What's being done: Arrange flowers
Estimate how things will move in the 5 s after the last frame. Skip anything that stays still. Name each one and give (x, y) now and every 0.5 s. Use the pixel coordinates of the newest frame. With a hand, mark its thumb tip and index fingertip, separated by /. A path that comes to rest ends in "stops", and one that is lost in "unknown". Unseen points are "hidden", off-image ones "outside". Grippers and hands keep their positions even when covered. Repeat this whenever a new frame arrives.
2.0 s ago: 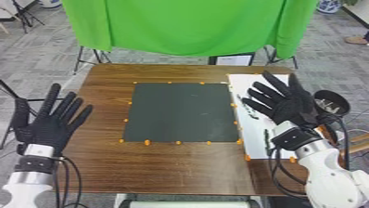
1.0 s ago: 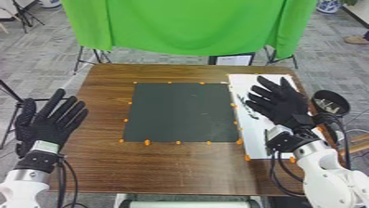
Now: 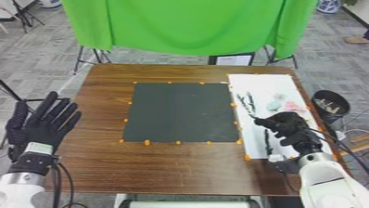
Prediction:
left robot hand: (21, 103)/(54, 93) (20, 105)/(52, 95) (21, 104)/(53, 94) (23, 103)/(54, 94) (25, 103)/(55, 95) (26, 103)/(56, 95) (22, 103)/(52, 94) (6, 108)/(38, 99) (15, 107)/(44, 99) (33, 105)/(59, 97) (38, 105)/(63, 97)
right robot hand: (255, 121)/(276, 135) (271, 131)/(292, 123) (259, 142)/(278, 133) (254, 148)/(270, 139) (259, 149)/(269, 143) (263, 147)/(269, 143) (265, 134)/(274, 131) (213, 114)/(222, 111) (164, 109)/(172, 105) (150, 133)/(156, 128) (149, 133)/(154, 128)

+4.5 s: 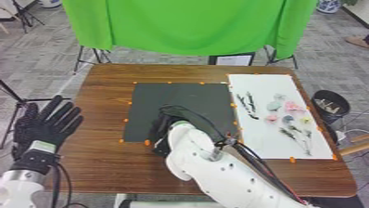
left robot hand: (33, 105)/(59, 97) (38, 105)/(63, 97) (44, 105)/(67, 98) (46, 104)/(69, 97) (45, 103)/(68, 95) (43, 102)/(67, 94) (33, 102)/(58, 93) (22, 103)/(50, 93) (17, 103)/(45, 93) (17, 104)/(45, 94) (19, 105)/(47, 96)
right robot hand: (150, 133)/(156, 128) (149, 133)/(154, 128) (147, 133)/(151, 127) (145, 133)/(150, 127) (142, 133)/(151, 126) (139, 133)/(152, 125) (170, 117)/(186, 116) (202, 101)/(220, 107) (235, 103)/(255, 111) (271, 132)/(290, 134) (290, 142)/(304, 143)

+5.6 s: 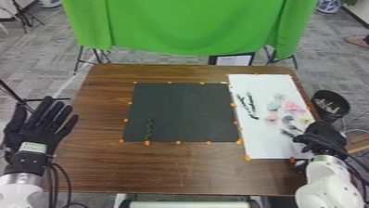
branched light green sprig: (298, 138) (298, 138) (298, 138) (274, 122) (250, 106) (191, 113) (178, 124) stops
left robot hand: (21, 106)/(49, 98) (28, 108)/(56, 100) (30, 109)/(58, 101) (24, 108)/(52, 99) (18, 107)/(47, 98) (33, 106)/(60, 98) (46, 105)/(71, 98) (52, 103)/(76, 98) (55, 102)/(78, 97) (50, 102)/(73, 96) (40, 103)/(65, 97)
right robot hand: (293, 139)/(303, 144) (296, 139)/(305, 146) (295, 143)/(302, 146) (270, 128)/(278, 131) (245, 113)/(255, 116) (191, 117)/(199, 117) (175, 133)/(183, 129) (170, 138)/(180, 130) (166, 134)/(178, 130) (164, 127)/(177, 130) (163, 126)/(179, 129)

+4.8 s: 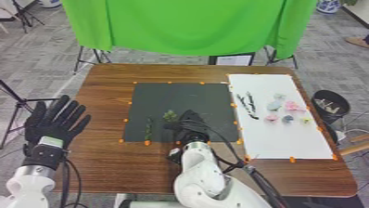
forked dark green sprig: (248, 106) (248, 106) (248, 106) (248, 106) (248, 106) hidden hidden hidden (238, 106) (213, 123) (208, 126)
left robot hand: (41, 103)/(66, 96) (38, 104)/(63, 97) (35, 105)/(61, 97) (33, 105)/(60, 98) (32, 106)/(59, 98) (36, 106)/(61, 98) (39, 106)/(64, 98) stops
right robot hand: (164, 126)/(178, 129) (163, 127)/(179, 128) (163, 128)/(180, 126) (200, 113)/(214, 113) (238, 98)/(249, 100) (241, 105)/(248, 102) (244, 109)/(249, 106) (240, 108)/(247, 107) (231, 109)/(239, 111) (209, 128)/(215, 123) (204, 132)/(210, 125)

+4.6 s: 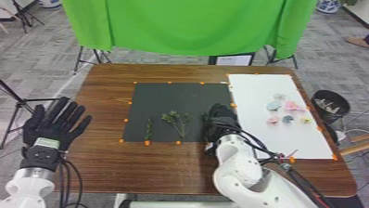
left robot hand: (40, 106)/(65, 98) (41, 106)/(65, 99) (42, 106)/(65, 99) (42, 106)/(64, 98) (45, 106)/(65, 96) (46, 105)/(67, 94) (48, 106)/(69, 96) (40, 107)/(62, 96) (37, 108)/(61, 98) (40, 107)/(66, 98) (45, 103)/(70, 94)
right robot hand: (204, 131)/(210, 125) (204, 132)/(210, 125) (204, 132)/(210, 125) (209, 115)/(220, 119) (241, 111)/(256, 117) (268, 122)/(283, 125) (268, 125)/(273, 122) (260, 116)/(266, 116) (183, 107)/(187, 103) (133, 120)/(133, 114) (127, 125)/(126, 120)

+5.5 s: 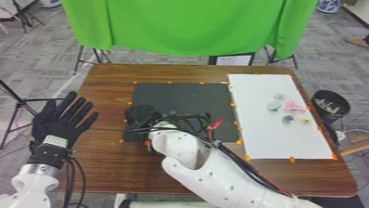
left robot hand: (51, 101)/(73, 92) (47, 102)/(68, 93) (44, 102)/(67, 95) (40, 104)/(65, 96) (36, 106)/(63, 97) (34, 108)/(59, 99) (36, 108)/(61, 99) (36, 105)/(60, 97) (37, 103)/(60, 94) (50, 101)/(73, 93) (58, 102)/(81, 96)
right robot hand: (131, 128)/(131, 123) (129, 130)/(126, 120) (131, 126)/(131, 115) (197, 114)/(205, 111) (272, 109)/(285, 113) (286, 123)/(293, 121) (284, 127)/(287, 122) (250, 110)/(255, 106) (208, 91)/(213, 87) (151, 99)/(151, 94) (146, 111)/(148, 106)

